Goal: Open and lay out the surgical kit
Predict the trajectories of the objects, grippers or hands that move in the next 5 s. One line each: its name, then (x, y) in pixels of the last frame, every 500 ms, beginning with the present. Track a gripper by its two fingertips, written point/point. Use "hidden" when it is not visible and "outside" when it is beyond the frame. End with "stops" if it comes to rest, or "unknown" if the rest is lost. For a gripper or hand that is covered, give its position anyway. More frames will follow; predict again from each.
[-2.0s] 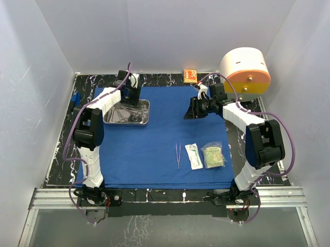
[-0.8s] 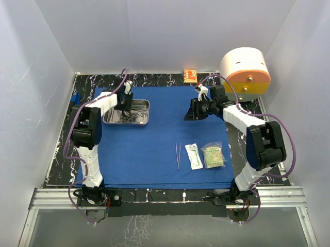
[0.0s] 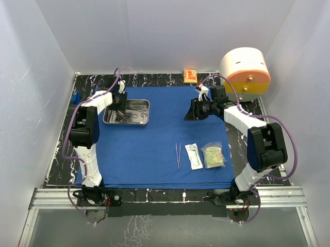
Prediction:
ring-handled steel forceps: (123, 114) (122, 114) (121, 113) (121, 113) (121, 113) (121, 113) (121, 113) (121, 113) (121, 113) (119, 111) (118, 110)
robot's left gripper: (117, 110)/(124, 111) (117, 109)/(122, 109) (119, 107)/(122, 107) (123, 105)/(124, 105) (123, 105)/(124, 105) (122, 106)/(125, 106) (122, 106)/(125, 106) (124, 106)/(126, 106) (125, 106)/(126, 106) (124, 104)/(125, 104) (122, 98)/(123, 98)

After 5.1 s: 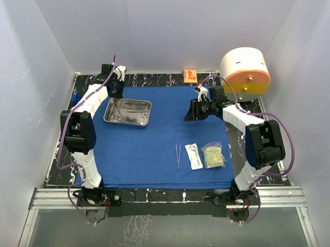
ring-handled steel forceps: (118, 110) (120, 113) (120, 113) (120, 113) (120, 113) (120, 113) (118, 111) (118, 110) (127, 113) (137, 129) (148, 144)
robot's left gripper: (122, 97)/(122, 97) (122, 97)/(123, 97) (122, 105)/(127, 106) (123, 108)/(127, 110) (123, 107)/(127, 108) (125, 107)/(126, 108) (123, 101)/(124, 102) (122, 94)/(124, 94) (129, 94)/(131, 95) (142, 115)/(143, 115) (154, 127)/(155, 128)
robot's right gripper: (184, 119)/(188, 119) (185, 119)/(189, 118) (185, 119)/(189, 118) (185, 119)/(189, 118) (185, 119)/(189, 118) (185, 119)/(189, 118) (186, 116)/(191, 115) (187, 118)/(191, 117) (189, 117)/(193, 115) (196, 115)/(202, 113) (200, 115)/(206, 113)

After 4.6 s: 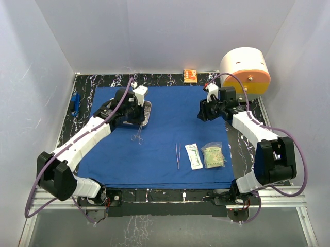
ring-handled steel forceps: (139, 134) (152, 148) (162, 152) (155, 156) (149, 156) stops
robot's left gripper: (144, 118)/(145, 119) (159, 133)/(161, 134) (167, 139)/(168, 139) (159, 143)/(160, 144) (150, 144)/(152, 144) (149, 146)/(150, 146) (149, 148)/(152, 147) (149, 143)/(160, 143) (144, 129)/(157, 131) (128, 100)/(141, 103) (123, 105)/(135, 106)
robot's right gripper: (198, 116)/(203, 114) (201, 115)/(206, 113) (202, 117)/(208, 115) (204, 117)/(209, 114) (204, 117)/(209, 115) (203, 117)/(209, 115) (203, 118)/(208, 115) (202, 116)/(207, 114) (201, 115)/(207, 112) (200, 109)/(208, 104) (200, 111)/(208, 106)

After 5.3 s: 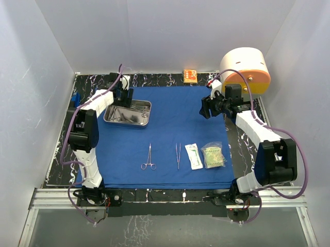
robot's left gripper: (120, 105)/(130, 106) (115, 104)/(123, 105) (114, 107)/(120, 107) stops

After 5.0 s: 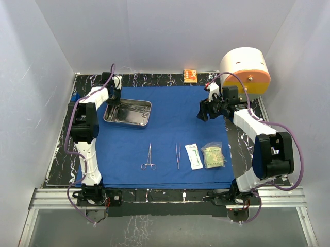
flat steel scalpel handle: (116, 111) (116, 110) (116, 107) stops
robot's left gripper: (118, 106)/(119, 106) (119, 104)/(119, 104) (118, 98)/(119, 98) (118, 95)/(118, 95) (118, 91)/(119, 91) (120, 93)/(121, 93) (120, 93)/(121, 93) (120, 93)/(121, 93) (119, 93)/(121, 93) (118, 96)/(121, 96) (119, 94)/(120, 94)

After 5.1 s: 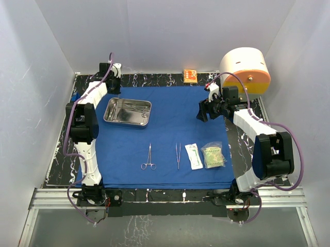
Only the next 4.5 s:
flat steel scalpel handle: (117, 104) (115, 108) (115, 108) (116, 108) (116, 108) (116, 106) (114, 99) (108, 107) (105, 132) (105, 147)
robot's left gripper: (119, 92)/(120, 93) (117, 92)/(121, 92) (117, 93)/(121, 93) (118, 95)/(121, 95) (119, 97)/(121, 97) (120, 96)/(121, 96) (118, 87)/(119, 87) (110, 92)/(111, 93) (109, 117)/(110, 118) (111, 133)/(112, 133)
robot's right gripper: (197, 117)/(206, 111) (197, 117)/(206, 111) (197, 117)/(206, 111) (197, 117)/(206, 111) (197, 117)/(206, 111) (197, 117)/(206, 111) (197, 117)/(206, 111) (197, 116)/(207, 110) (198, 113)/(210, 106) (200, 110)/(214, 102)

